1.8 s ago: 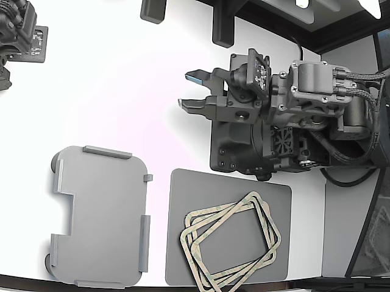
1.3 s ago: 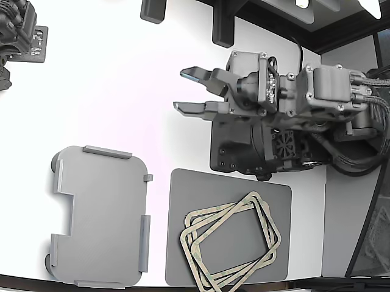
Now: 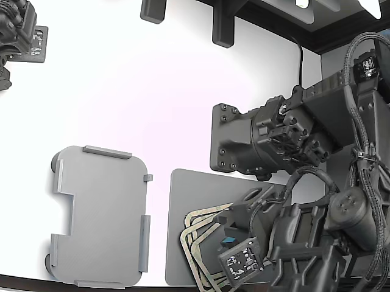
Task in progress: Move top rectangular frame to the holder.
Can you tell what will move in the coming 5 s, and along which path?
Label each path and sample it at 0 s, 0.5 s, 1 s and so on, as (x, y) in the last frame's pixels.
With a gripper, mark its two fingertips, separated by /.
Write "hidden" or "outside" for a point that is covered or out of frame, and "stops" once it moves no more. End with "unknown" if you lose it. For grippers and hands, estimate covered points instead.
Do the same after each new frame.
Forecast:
beige rectangular frame: (236, 244) (236, 244) (236, 244) (236, 244) (236, 244) (236, 244) (238, 243) (233, 253) (172, 257) (124, 223) (105, 218)
right gripper: (221, 242)/(213, 220) (225, 245)/(218, 223) (223, 243)/(215, 223) (218, 240)/(211, 225) (213, 236)/(208, 227) (210, 232)/(207, 228) (211, 231)/(208, 227) (210, 235)/(208, 231) (181, 216)/(179, 219) (153, 194)/(152, 198) (138, 194)/(137, 198)

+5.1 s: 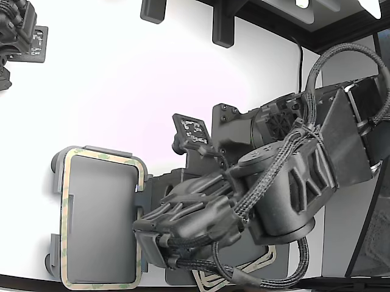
right gripper: (135, 195)/(135, 200) (136, 195)/(135, 200) (137, 196)/(136, 200) (138, 196)/(136, 200) (137, 196)/(135, 201) (136, 195)/(134, 201) (138, 179)/(137, 184) (150, 151)/(147, 161) (166, 117)/(161, 134) (183, 82)/(176, 106) (188, 72)/(180, 97)

